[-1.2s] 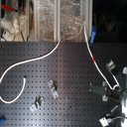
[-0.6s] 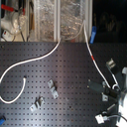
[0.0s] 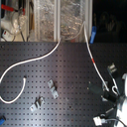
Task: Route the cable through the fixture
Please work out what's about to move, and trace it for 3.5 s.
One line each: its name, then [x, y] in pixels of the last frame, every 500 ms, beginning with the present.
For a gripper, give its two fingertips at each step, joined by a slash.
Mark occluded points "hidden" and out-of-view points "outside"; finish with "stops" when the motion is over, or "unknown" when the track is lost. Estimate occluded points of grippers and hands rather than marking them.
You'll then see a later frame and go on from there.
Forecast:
robot's right gripper: [111, 97]/[111, 96] [107, 95]/[108, 94] [103, 91]/[104, 90] [98, 92]/[99, 91] [99, 91]/[100, 90] [99, 89]/[100, 88] [99, 89]/[99, 88] [98, 86]/[99, 85]

